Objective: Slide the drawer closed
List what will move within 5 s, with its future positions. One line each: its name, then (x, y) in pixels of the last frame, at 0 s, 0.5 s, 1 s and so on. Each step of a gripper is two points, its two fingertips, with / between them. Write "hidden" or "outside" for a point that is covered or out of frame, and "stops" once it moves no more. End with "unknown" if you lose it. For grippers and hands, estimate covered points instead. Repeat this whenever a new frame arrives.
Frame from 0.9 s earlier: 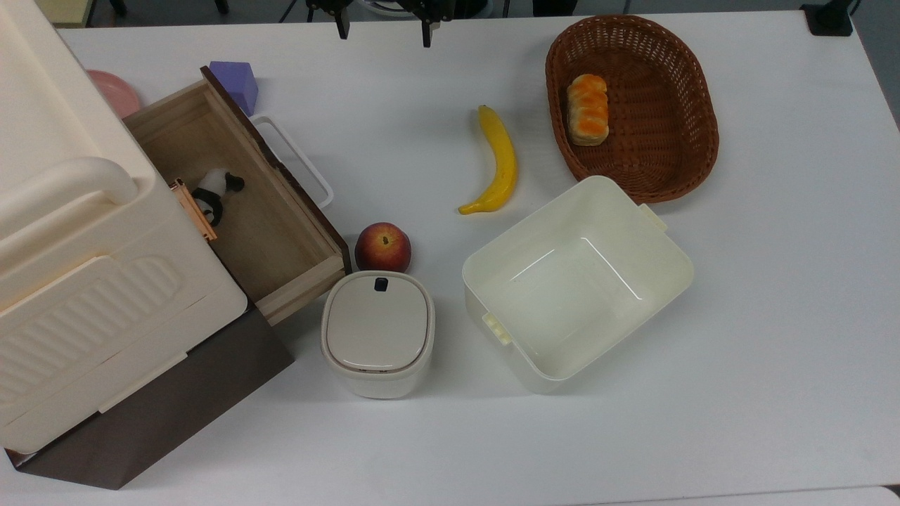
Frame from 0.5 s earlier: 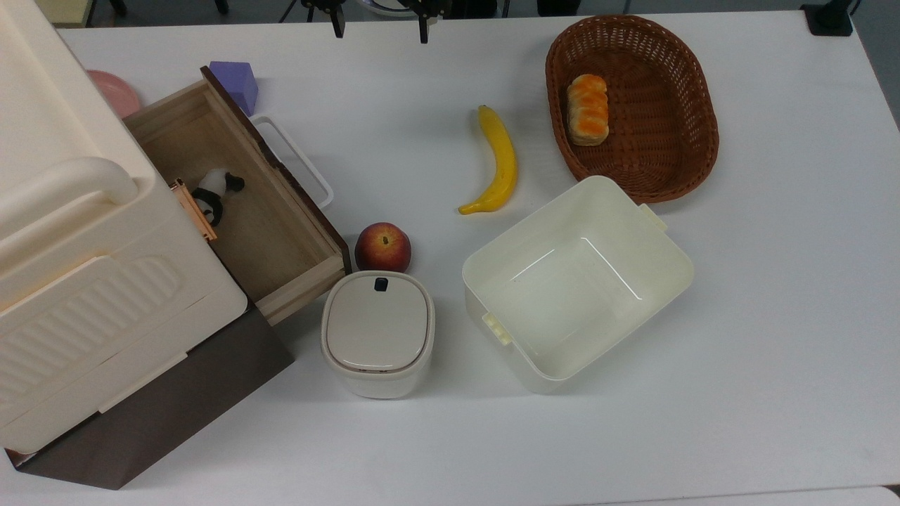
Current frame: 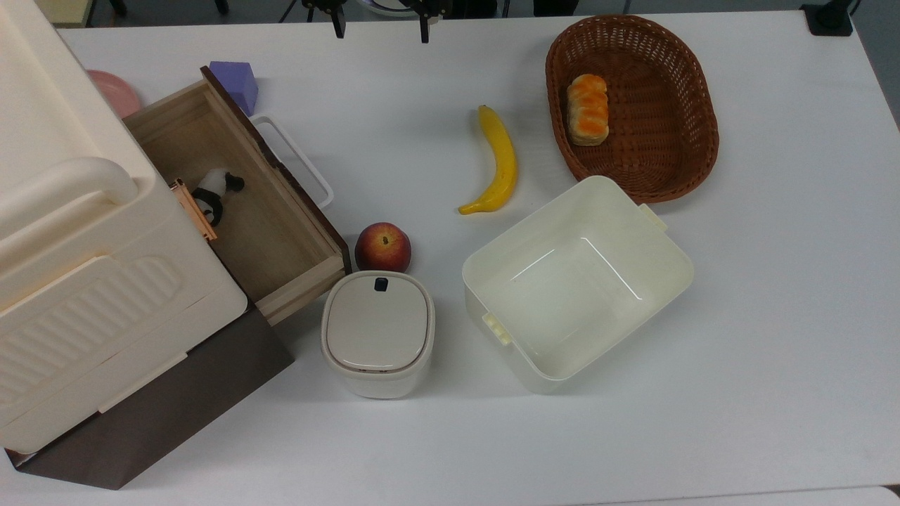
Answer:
wooden drawer with white handle: (219, 205) (219, 205) (219, 205) (219, 205) (219, 205) (219, 205) (219, 205) (219, 205) (209, 209) (191, 219) (172, 230)
gripper: (345, 31)/(423, 35) (350, 34)/(420, 37) (384, 50)/(391, 51) (354, 105)/(357, 106) (315, 140)/(317, 141) (308, 151)/(310, 152) (318, 150)/(319, 150) (332, 154)/(333, 154) (310, 158)/(311, 158) (283, 158)/(283, 158) (261, 168)/(261, 168)

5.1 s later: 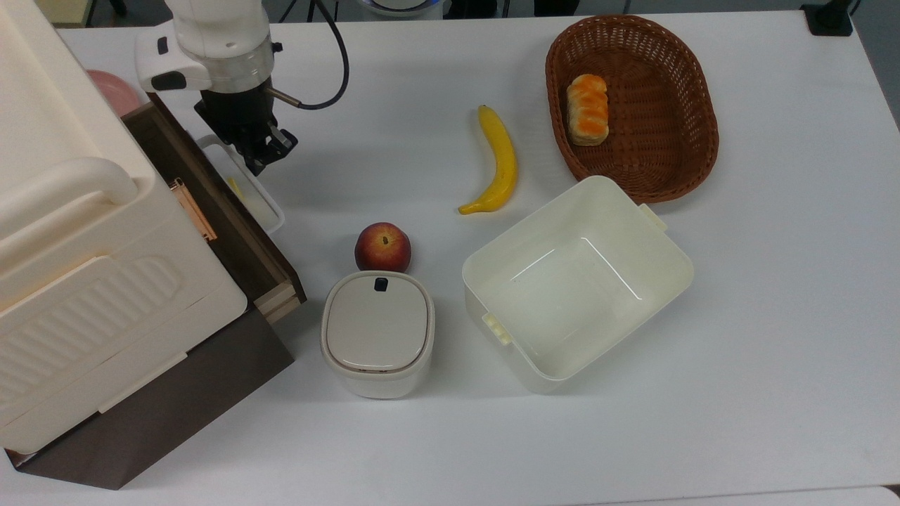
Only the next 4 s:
wooden drawer with white handle: (169, 232) (149, 243) (138, 249) (132, 253) stops
gripper: (257, 170)/(257, 170) (235, 172)/(235, 172) (216, 172)/(217, 172) (204, 168)/(204, 168) (204, 168)/(204, 168) (322, 181)/(322, 181) (386, 103)/(389, 103) (345, 77)/(402, 80) (315, 39)/(394, 47)

